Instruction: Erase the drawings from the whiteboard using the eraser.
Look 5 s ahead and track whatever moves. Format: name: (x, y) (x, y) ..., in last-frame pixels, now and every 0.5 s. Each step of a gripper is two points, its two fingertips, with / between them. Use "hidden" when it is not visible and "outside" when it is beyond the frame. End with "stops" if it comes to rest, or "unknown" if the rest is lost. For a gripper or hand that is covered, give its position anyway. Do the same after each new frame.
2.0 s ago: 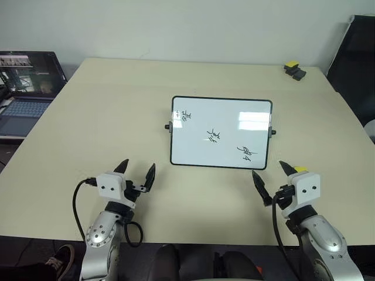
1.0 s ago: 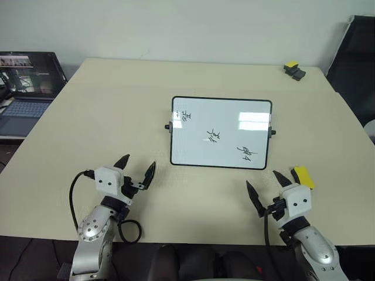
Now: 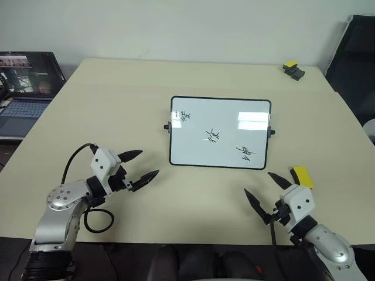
left gripper: (142, 151)/(159, 170) (157, 150)/(170, 173) (174, 148)/(182, 177) (179, 152)/(184, 183) (184, 157)/(186, 190) (184, 157)/(187, 190) (184, 159)/(187, 191) (184, 159)/(187, 191) (184, 160)/(187, 191) (183, 160)/(187, 192) (169, 142)/(181, 169)
right gripper: (244, 188)/(268, 172) (260, 180)/(285, 168) (278, 171)/(305, 166) (286, 170)/(312, 167) (292, 170)/(318, 167) (289, 172)/(313, 169) (287, 171)/(310, 168) (288, 172)/(311, 169) (290, 170)/(308, 168) (294, 170)/(308, 169) (294, 163)/(309, 161)

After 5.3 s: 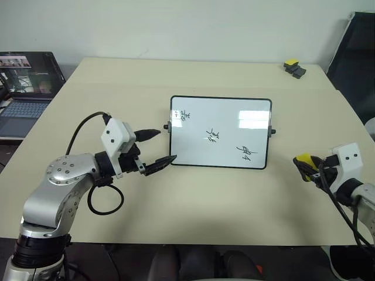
yellow and black eraser: (306, 167) (295, 155) (279, 138) (241, 122) (208, 110) (189, 112) (180, 115) (178, 119) (180, 114) (183, 120) (184, 122)
left gripper: (161, 132)/(177, 156) (156, 131)/(173, 153) (149, 127)/(168, 146) (145, 120)/(165, 138) (143, 117)/(164, 134) (145, 122)/(166, 139) (148, 126)/(168, 143) (149, 126)/(169, 144) (150, 127)/(169, 145) stops
right gripper: (294, 159)/(309, 156) (282, 148)/(297, 143) (265, 131)/(281, 125) (228, 118)/(242, 110) (197, 109)/(210, 99) (181, 113)/(193, 104) (174, 117)/(185, 108) (172, 121)/(184, 112) (174, 116)/(185, 107) (176, 122)/(188, 113) (177, 124)/(189, 115)

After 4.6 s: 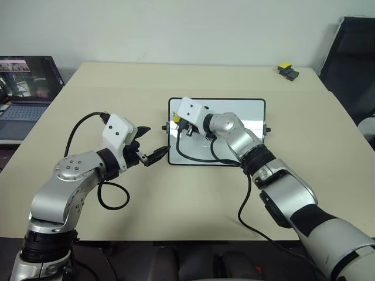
yellow and black eraser: (183, 122) (184, 122) (176, 109) (177, 117) (180, 112) (179, 124) (183, 116) (190, 111) (197, 107) (231, 115) (238, 117)
right gripper: (177, 124)/(189, 115) (178, 124)/(189, 115) (170, 111)/(182, 102) (172, 120)/(182, 110) (174, 115)/(185, 105) (174, 127)/(183, 117) (176, 119)/(187, 109) (182, 112)/(194, 102) (188, 108)/(200, 98) (219, 113)/(233, 104) (225, 115)/(240, 106)

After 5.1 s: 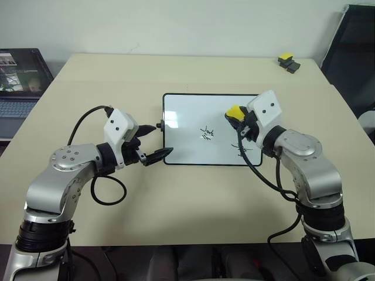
yellow and black eraser: (237, 118) (236, 122) (236, 128) (248, 150) (245, 149) (217, 118) (213, 124) (205, 147) (201, 138) (195, 137) (194, 108)
left gripper: (156, 128)/(173, 148) (155, 128)/(170, 150) (152, 129)/(166, 152) (155, 128)/(168, 152) (156, 128)/(169, 151) (155, 134)/(166, 157) stops
right gripper: (225, 115)/(240, 106) (224, 120)/(238, 110) (224, 125)/(238, 115) (234, 145)/(248, 137) (229, 144)/(243, 136) (206, 115)/(219, 105) (203, 122)/(214, 113) (196, 146)/(206, 137) (191, 137)/(202, 128) (185, 136)/(196, 127) (183, 107)/(195, 97)

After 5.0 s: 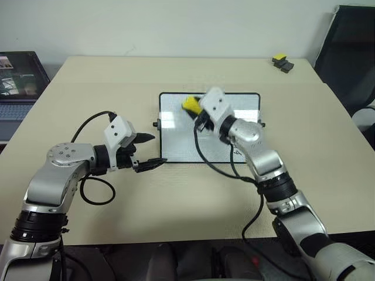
yellow and black eraser: (194, 108) (187, 130) (185, 126) (197, 113) (192, 129) (199, 123) (202, 133) (210, 129) (225, 132) (264, 142) (266, 166)
left gripper: (155, 137)/(167, 159) (155, 137)/(167, 159) (156, 138)/(168, 160) (156, 137)/(168, 159) (154, 137)/(166, 159) (145, 133)/(159, 153) (148, 133)/(161, 153) (152, 135)/(165, 156) (159, 133)/(171, 156) (168, 132)/(178, 157) (170, 140)/(180, 165)
right gripper: (183, 107)/(195, 97) (177, 129)/(187, 120) (174, 125)/(186, 116) (187, 111)/(198, 102) (183, 129)/(194, 120) (191, 124)/(202, 114) (194, 136)/(205, 125) (202, 131)/(213, 120) (215, 131)/(227, 121) (250, 139)/(264, 130) (251, 161)/(266, 154)

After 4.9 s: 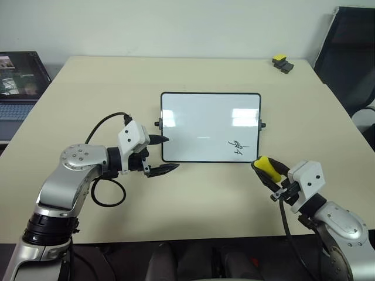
yellow and black eraser: (267, 169) (259, 154) (248, 136) (239, 145) (233, 136) (236, 132) (220, 141) (238, 129) (232, 143) (213, 146) (226, 139)
left gripper: (169, 139)/(179, 164) (175, 142)/(183, 168) (182, 140)/(187, 167) (186, 143)/(189, 170) (186, 143)/(189, 171) (184, 145)/(187, 172) stops
right gripper: (252, 163)/(267, 157) (246, 149)/(260, 141) (238, 134)/(250, 125) (229, 142)/(240, 135) (222, 132)/(234, 125) (226, 128)/(237, 122) (209, 137)/(220, 131) (227, 123)/(239, 117) (222, 138)/(234, 133) (203, 141)/(214, 135) (216, 135)/(227, 128)

